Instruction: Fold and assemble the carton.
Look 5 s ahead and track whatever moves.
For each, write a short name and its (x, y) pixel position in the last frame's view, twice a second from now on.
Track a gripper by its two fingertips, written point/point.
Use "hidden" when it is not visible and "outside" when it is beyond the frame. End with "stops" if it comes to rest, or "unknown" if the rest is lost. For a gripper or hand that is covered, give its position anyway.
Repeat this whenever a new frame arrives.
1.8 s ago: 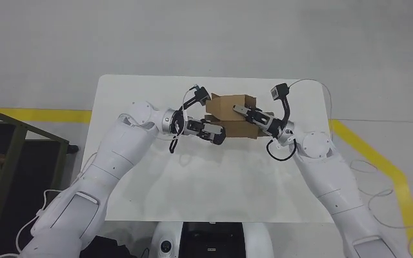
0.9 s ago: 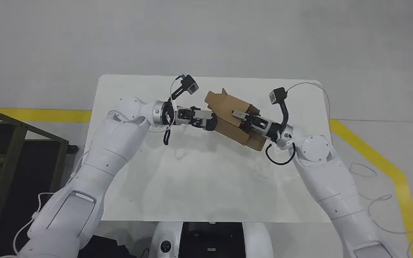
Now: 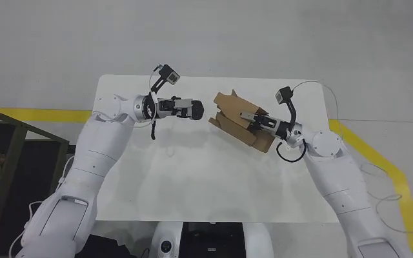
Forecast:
brown cardboard carton: (243, 122) (236, 131) (242, 126) (243, 122) (244, 121) (246, 121) (248, 121) (247, 135) (242, 141) stops
robot's left gripper: (204, 111)/(192, 103) (206, 116)/(200, 107) (215, 124)/(208, 116) (220, 134)/(214, 126) (224, 135)/(220, 127) (224, 133)/(220, 125) (208, 124)/(199, 112) (200, 127)/(191, 115) (211, 134)/(200, 121) (218, 135)/(202, 120) (208, 122)/(192, 109)
robot's right gripper: (240, 114)/(240, 114) (233, 123)/(233, 124) (237, 117)/(237, 117) (238, 113)/(238, 113) (231, 115)/(231, 115) (227, 117)/(227, 117) (242, 116)/(242, 116) (242, 136)/(242, 136) (238, 142)/(238, 142) stops

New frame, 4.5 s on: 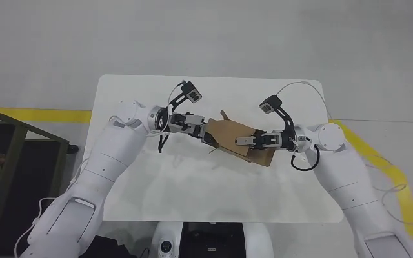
brown cardboard carton: (240, 141) (241, 140) (237, 142) (238, 143) (239, 143) (239, 140) (244, 135) (249, 133) (252, 135) stops
robot's left gripper: (218, 135)/(202, 120) (208, 122)/(192, 109) (211, 130)/(199, 116) (218, 135)/(204, 120) (219, 135)/(206, 121) (219, 131)/(206, 116) (217, 134)/(203, 120) (216, 124)/(206, 125) (216, 124)/(206, 125) (213, 116)/(205, 122) (211, 115)/(209, 144)
robot's right gripper: (235, 142)/(235, 142) (237, 141)/(237, 141) (234, 143)/(234, 143) (232, 143)/(232, 143) (232, 144)/(232, 144) (230, 144)/(230, 144) (241, 131)/(241, 131) (249, 133)/(249, 134) stops

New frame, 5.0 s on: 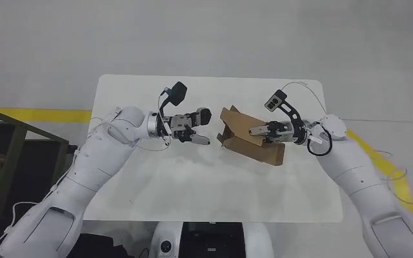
brown cardboard carton: (251, 136) (252, 136) (250, 137) (253, 139) (252, 140) (250, 141) (248, 144) stops
robot's left gripper: (211, 115)/(209, 144) (210, 111)/(206, 148) (206, 109)/(204, 147) (205, 119)/(206, 157) (217, 129)/(216, 171) (225, 133)/(221, 177) (229, 134)/(222, 180) (232, 133)/(224, 178) (234, 142)/(230, 166) (230, 140)/(227, 160) (229, 138)/(226, 154)
robot's right gripper: (249, 132)/(249, 132) (251, 131)/(251, 132) (250, 133)/(249, 133) (251, 135)/(251, 135) (250, 137)/(250, 137) (248, 138)/(248, 138) (244, 141)/(244, 141) stops

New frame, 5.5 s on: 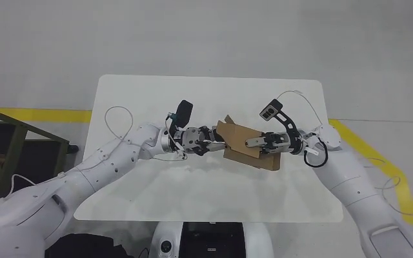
brown cardboard carton: (250, 144) (248, 145) (248, 146) (249, 144) (249, 147) (243, 157) (247, 153) (247, 153) (247, 154) stops
robot's left gripper: (228, 134)/(226, 148) (229, 134)/(228, 148) (232, 137)/(231, 152) (231, 134)/(230, 149) (215, 116)/(217, 134) (216, 112)/(219, 127) (223, 119)/(225, 139) (220, 118)/(222, 149) (211, 110)/(214, 138) (212, 107)/(215, 129) (219, 115)/(221, 137)
robot's right gripper: (245, 144)/(245, 144) (244, 144)/(244, 144) (243, 144)/(243, 144) (245, 142)/(245, 142) (245, 146)/(245, 146) (238, 156)/(238, 156) (243, 150)/(243, 150) (243, 150)/(243, 150) (243, 153)/(243, 153) stops

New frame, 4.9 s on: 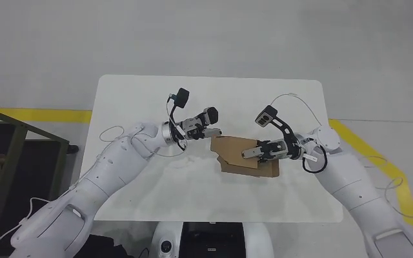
brown cardboard carton: (246, 156) (246, 156) (245, 156) (244, 157) (245, 155) (251, 150) (251, 149) (253, 149) (256, 148) (255, 149) (252, 152)
robot's left gripper: (217, 113)/(220, 134) (222, 123)/(224, 146) (226, 125)/(227, 149) (227, 125)/(228, 149) (228, 125)/(229, 149) (221, 122)/(221, 145) (225, 127)/(224, 152) (229, 127)/(229, 151) (221, 124)/(220, 147) (218, 127)/(220, 144) (216, 131)/(222, 144)
robot's right gripper: (242, 155)/(242, 155) (242, 154)/(242, 154) (241, 155)/(241, 155) (240, 156)/(240, 156) (240, 156)/(240, 156) (248, 147)/(248, 147) (248, 146)/(248, 146) (243, 150)/(243, 150) (251, 144)/(251, 144) (245, 149)/(245, 149) (244, 152)/(244, 152)

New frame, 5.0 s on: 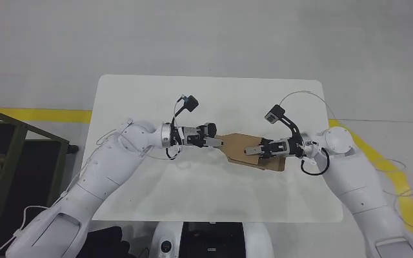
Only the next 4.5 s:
robot's left gripper: (216, 131)/(222, 144) (217, 130)/(222, 141) (219, 130)/(224, 141) (222, 134)/(226, 147) (225, 136)/(229, 149) (227, 134)/(230, 147) (227, 134)/(230, 148) (228, 135)/(230, 148) (217, 127)/(220, 141) (207, 107)/(211, 143)

